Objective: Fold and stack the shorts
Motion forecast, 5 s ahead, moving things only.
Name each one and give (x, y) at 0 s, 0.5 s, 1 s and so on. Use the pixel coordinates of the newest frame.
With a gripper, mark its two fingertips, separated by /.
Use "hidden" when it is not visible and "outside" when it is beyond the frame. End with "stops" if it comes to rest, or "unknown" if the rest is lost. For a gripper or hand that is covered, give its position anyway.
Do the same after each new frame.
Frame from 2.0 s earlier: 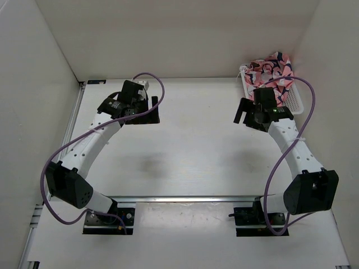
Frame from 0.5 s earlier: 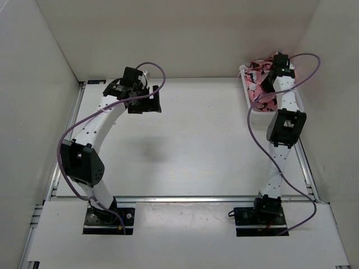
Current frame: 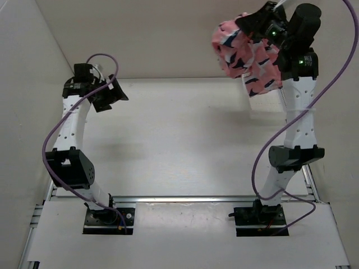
pink shark-print shorts: (248, 55) (187, 139) (186, 141) (186, 140) (187, 139) (188, 139) (189, 135) (183, 106) (172, 127) (173, 133) (173, 133)
robot's left gripper: (113, 107)/(128, 98) (108, 114)/(123, 105) (125, 153)/(139, 143) (145, 143)/(145, 143) (140, 97)/(146, 93) (140, 136)/(152, 130) (149, 132)/(149, 132) (133, 67)/(133, 67) (128, 133)/(143, 124) (118, 136)/(128, 128) (121, 137)/(134, 129)
robot's right gripper: (237, 20)/(237, 20) (203, 102)/(219, 104) (200, 123)/(217, 124) (187, 147)/(190, 147) (194, 90)/(199, 90) (195, 136)/(210, 138) (192, 126)/(192, 126) (207, 65)/(207, 65) (216, 142)/(234, 139) (177, 143)/(190, 139) (167, 155)/(180, 150)

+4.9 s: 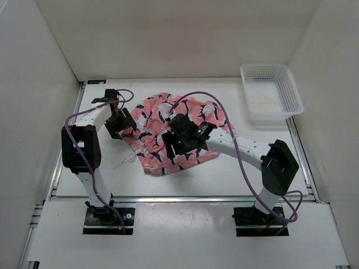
pink shark-print shorts: (173, 133) (174, 132) (175, 128) (171, 122) (167, 122) (167, 122) (169, 119) (170, 108) (168, 115) (167, 122) (167, 123)
robot's left gripper: (122, 139)/(134, 131) (127, 133)/(127, 133) (123, 126)/(123, 126) (119, 100)/(123, 98) (110, 134)/(123, 125) (124, 148)/(134, 141) (129, 143)/(129, 143) (127, 129)/(127, 128) (118, 116)/(120, 114) (117, 153)/(124, 146) (126, 162)/(137, 152)
robot's right gripper: (168, 156)/(180, 151) (149, 163)/(164, 157) (163, 163)/(163, 163) (148, 166)/(154, 162) (193, 136)/(203, 136) (215, 140)/(225, 144) (206, 142)/(214, 150) (209, 122)/(209, 122) (217, 114)/(220, 115) (221, 149)/(231, 157) (217, 150)/(225, 161)

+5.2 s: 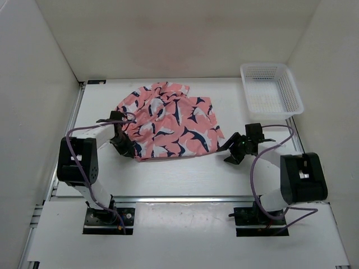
pink shark-print shorts: (167, 123) (168, 110) (172, 112) (181, 128) (187, 132) (176, 129) (166, 127) (158, 137) (155, 141) (151, 145) (151, 145)
robot's left gripper: (134, 156)/(134, 156) (130, 130)/(131, 129) (107, 88)/(107, 88) (97, 90)/(97, 90) (123, 87)/(123, 87) (134, 87)/(134, 87) (131, 84)/(131, 84) (117, 95)/(117, 95) (103, 116)/(103, 116) (92, 137)/(103, 125) (95, 136)/(106, 127)
robot's right gripper: (218, 150)/(224, 159) (219, 128)/(219, 128) (239, 83)/(239, 83) (278, 85)/(278, 85) (255, 54)/(255, 54) (220, 79)/(220, 79) (211, 89)/(211, 89) (172, 142)/(172, 142) (169, 173)/(169, 173) (170, 176)/(186, 166) (183, 158)/(196, 164)

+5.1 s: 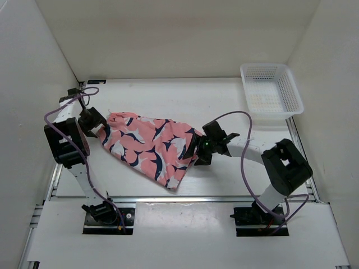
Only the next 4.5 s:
pink shark-print shorts: (151, 145) (153, 139) (153, 134) (150, 130) (151, 128) (163, 134) (166, 134) (166, 133) (169, 131) (172, 130)
robot's left gripper: (97, 137)/(106, 128) (93, 139)/(105, 128) (98, 142)/(110, 131) (109, 135)/(111, 133) (112, 104)/(115, 103) (152, 119)/(154, 120) (164, 118)/(181, 121) (137, 121)/(137, 121) (148, 138)/(148, 138) (130, 110)/(148, 105)
robot's right gripper: (183, 158)/(194, 163) (197, 140)/(198, 140) (188, 128)/(205, 131) (202, 122)/(219, 126) (211, 121)/(229, 126) (214, 128)/(231, 133) (219, 132)/(236, 138) (189, 128)/(189, 128) (180, 130)/(180, 130) (193, 107)/(212, 109)

